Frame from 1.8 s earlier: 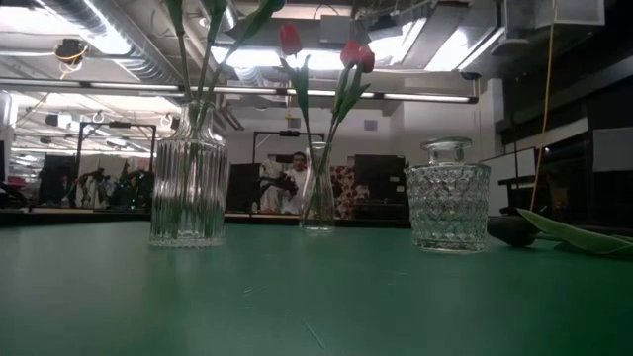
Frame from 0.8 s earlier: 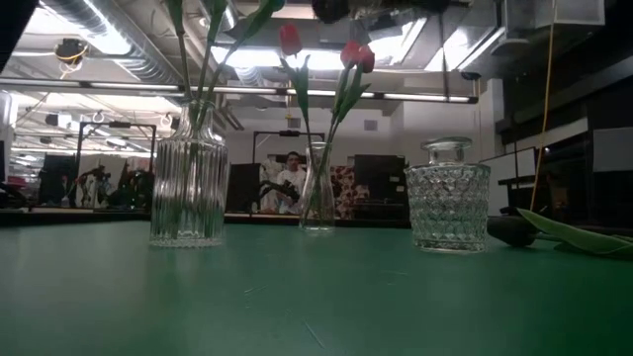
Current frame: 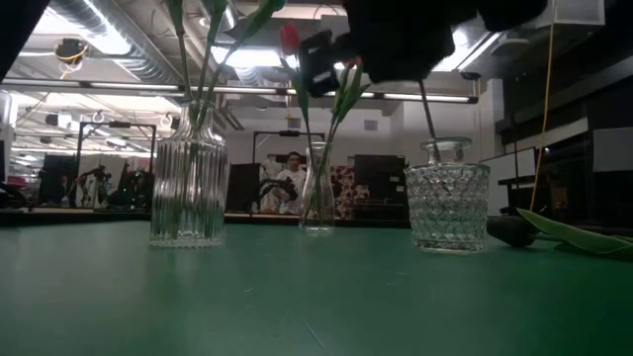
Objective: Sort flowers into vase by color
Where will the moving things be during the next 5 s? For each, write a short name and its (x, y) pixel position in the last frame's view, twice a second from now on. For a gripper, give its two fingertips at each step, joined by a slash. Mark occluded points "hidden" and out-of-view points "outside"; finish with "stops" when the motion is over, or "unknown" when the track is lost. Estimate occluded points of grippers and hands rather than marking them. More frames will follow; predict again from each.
black tulip: (418, 64) (440, 99) (434, 112) stops
black tulip: (568, 234) (568, 234) (568, 234) (568, 234) (568, 234) (568, 234) (566, 235) (556, 192) (547, 148) hidden hidden
robot's left gripper: (421, 72)/(422, 72) (441, 99)/(448, 97) (459, 97)/(510, 82) outside outside outside outside outside outside outside outside
robot's right gripper: outside outside outside (629, 102)/(620, 108) outside (615, 234)/(586, 228) (631, 270)/(611, 266) (624, 252)/(623, 251) (551, 137)/(550, 137) outside outside

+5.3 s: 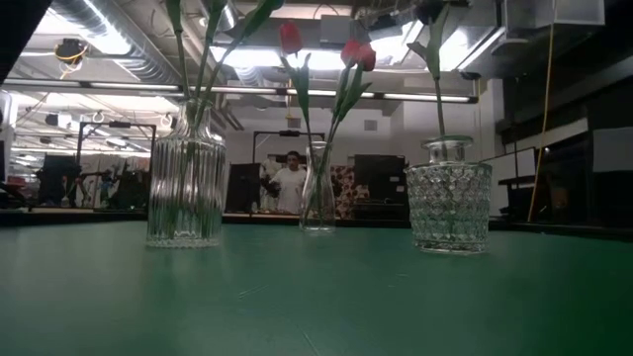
black tulip: hidden hidden hidden hidden (464, 54) (459, 32) (453, 64) (442, 87) (444, 103) stops
robot's left gripper: outside outside outside outside outside outside outside (447, 45)/(448, 45) (440, 82)/(456, 78) (450, 51)/(499, 36) outside

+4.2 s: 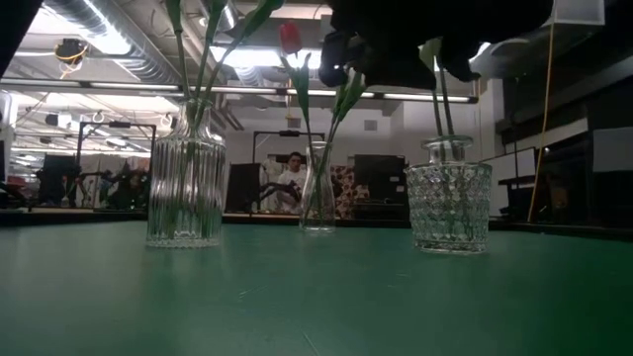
robot's left gripper: (439, 82)/(468, 74) (449, 2)/outside outside outside outside outside outside outside outside outside outside

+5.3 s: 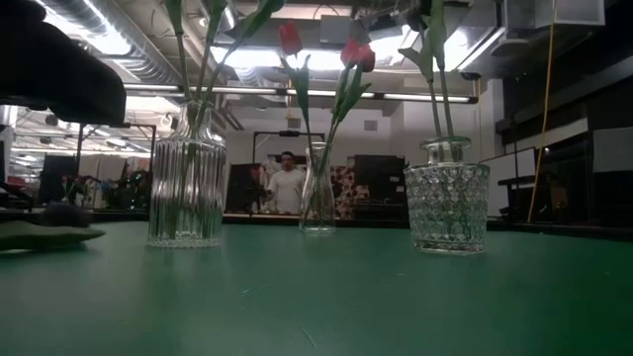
black tulip: (38, 230) (44, 231) (51, 231) (79, 214) (169, 147) (274, 67) (391, 15) hidden hidden hidden hidden
ribbed glass vase with blue tulips: (188, 175) (191, 176) (191, 176) (216, 177) (222, 177) stops

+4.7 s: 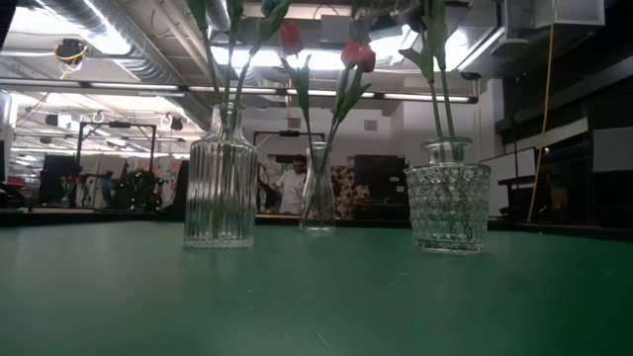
black tulip: hidden hidden (428, 61) (428, 75) (426, 86) (424, 97) (421, 99) (419, 100) stops
robot's left gripper: outside outside outside (433, 33)/(433, 33) (431, 69)/(439, 66) (434, 60)/(475, 42) (430, 22)/outside outside outside outside outside

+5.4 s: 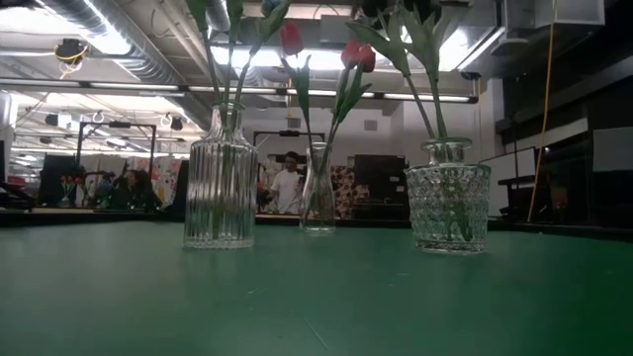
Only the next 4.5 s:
robot's left gripper: outside outside outside (108, 57)/(61, 13) (102, 49)/outside (103, 43)/outside (132, 60)/(80, 14) (142, 66)/(97, 24) (142, 68)/(98, 24) (141, 71)/(101, 22)
robot's right gripper: outside outside outside outside (631, 41)/(596, 30) (594, 53)/(569, 42) (578, 59)/(558, 48) (564, 80)/(549, 67) (577, 57)/(552, 47) (549, 77)/(525, 69)

